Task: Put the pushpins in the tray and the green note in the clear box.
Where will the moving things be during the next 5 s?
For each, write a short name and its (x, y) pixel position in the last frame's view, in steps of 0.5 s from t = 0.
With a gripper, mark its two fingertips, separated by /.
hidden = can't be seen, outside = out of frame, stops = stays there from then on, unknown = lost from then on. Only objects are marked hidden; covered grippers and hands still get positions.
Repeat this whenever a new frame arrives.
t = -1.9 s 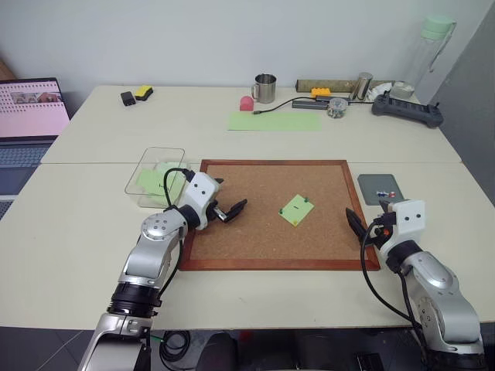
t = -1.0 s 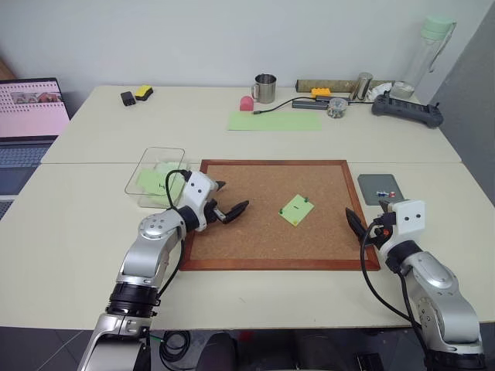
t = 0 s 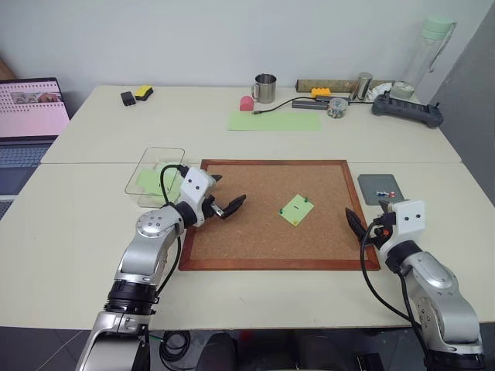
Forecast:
green pushpin: (306, 199) (306, 199) (306, 199) (306, 199) (306, 199) (305, 199) hidden hidden hidden hidden (373, 189)
left gripper: (223, 176)/(246, 196) (236, 189)/(251, 203) (249, 203)/(257, 210) (260, 213)/(261, 216) stops
right gripper: (346, 208)/(379, 200) (328, 204)/(359, 193) (311, 200)/(338, 186) (294, 200)/(320, 185) (294, 200)/(309, 193) (299, 197)/(304, 194) (300, 186)/(302, 184) (321, 181)/(323, 179) (348, 178)/(350, 175) (368, 174)/(371, 171) (310, 207)/(321, 195)

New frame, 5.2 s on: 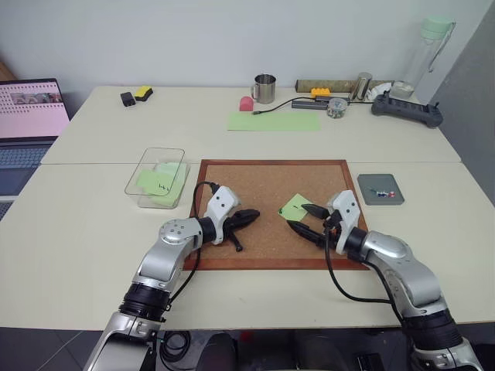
yellow pushpin: hidden (295, 223) hidden hidden hidden hidden hidden hidden (384, 188) stops
right gripper: (287, 220)/(301, 205) (286, 223)/(297, 211) (288, 220)/(290, 216) (318, 205)/(320, 202) (356, 187)/(358, 184) (377, 177)/(380, 174) (376, 179)/(381, 177) (327, 188)/(338, 181) (272, 214)/(280, 204) (271, 210)/(278, 202) (272, 205)/(273, 202)

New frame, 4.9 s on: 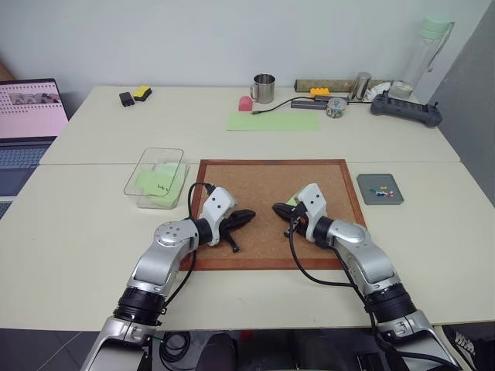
green paper note: (299, 203) (293, 196) (298, 202) (287, 199) (277, 197) (277, 221) (270, 226) (288, 201) (284, 195) (277, 191) (271, 188)
teal pushpin: hidden hidden hidden hidden hidden hidden hidden (284, 185) (280, 179) (273, 174) (268, 171)
left gripper: (254, 212)/(256, 214) (254, 212)/(256, 214) (253, 177)/(261, 182) (264, 188)/(275, 192) (264, 191)/(278, 198) (270, 193)/(275, 196) (260, 179)/(265, 181) (248, 175)/(258, 178) (258, 182)/(269, 187) (264, 183)/(277, 187) (271, 184)/(283, 187)
right gripper: (272, 207)/(274, 204) (270, 196)/(271, 193) (272, 210)/(275, 207) (262, 219)/(264, 216) (253, 220)/(254, 216) (250, 220)/(251, 216) (254, 214)/(255, 210) (281, 187)/(281, 183) (276, 180)/(277, 176) (270, 175)/(271, 172) (265, 172)/(265, 169)

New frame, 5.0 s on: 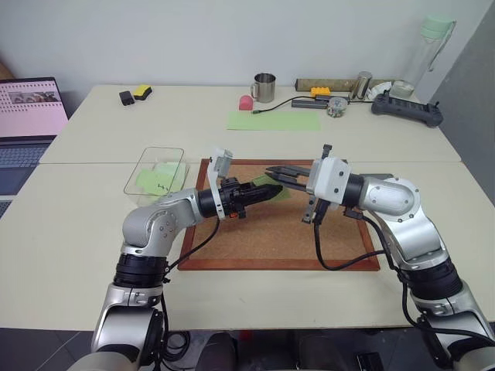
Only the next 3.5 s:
green paper note: (271, 188) (268, 183) (265, 181) (279, 197) (271, 190) (199, 127) (179, 153) (159, 179)
left gripper: (271, 184)/(283, 187) (274, 182)/(275, 185) (271, 180)/(274, 182) (286, 197)/(288, 199) (278, 189)/(280, 191) (203, 121)/(208, 123) (173, 133)/(190, 132) (144, 145)/(173, 142)
right gripper: (265, 172)/(265, 169) (266, 173)/(267, 169) (320, 172)/(322, 168) (351, 178)/(353, 174) (358, 177)/(363, 171) (311, 159)/(323, 147) (299, 160)/(310, 146) (286, 160)/(297, 145)

